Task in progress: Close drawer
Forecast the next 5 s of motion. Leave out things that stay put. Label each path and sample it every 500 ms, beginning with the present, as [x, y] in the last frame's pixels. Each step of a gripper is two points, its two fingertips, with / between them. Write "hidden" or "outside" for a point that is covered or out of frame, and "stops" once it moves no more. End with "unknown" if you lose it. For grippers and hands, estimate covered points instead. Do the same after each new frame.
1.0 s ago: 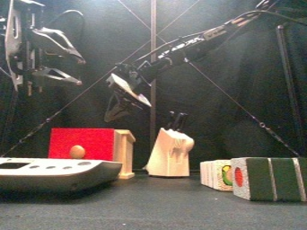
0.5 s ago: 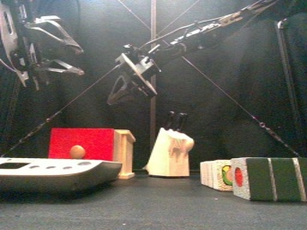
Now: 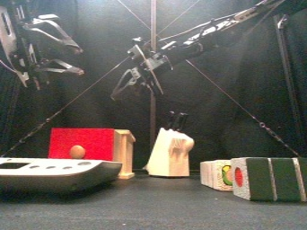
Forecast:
red-fronted wooden drawer: [86, 153] [86, 153] [86, 153] [86, 153] [86, 153] [86, 154] [87, 154] [89, 154] [92, 154] [96, 155] [98, 155]
robot's left gripper: [80, 74]/[75, 42] [80, 77]/[76, 45] [74, 107]/[81, 79] [69, 131]/[83, 107] [72, 136]/[88, 114] [77, 134]/[93, 112] [79, 134]/[95, 113] [82, 134]/[98, 113] [85, 135]/[101, 115] [92, 136]/[107, 119] [98, 137]/[112, 121]
robot's right gripper: [114, 91]/[115, 92] [116, 93]/[117, 94] [111, 110]/[112, 110] [114, 131]/[115, 131] [115, 135]/[117, 135] [115, 136]/[116, 136] [110, 134]/[111, 134] [106, 134]/[107, 135] [105, 134]/[106, 134] stops

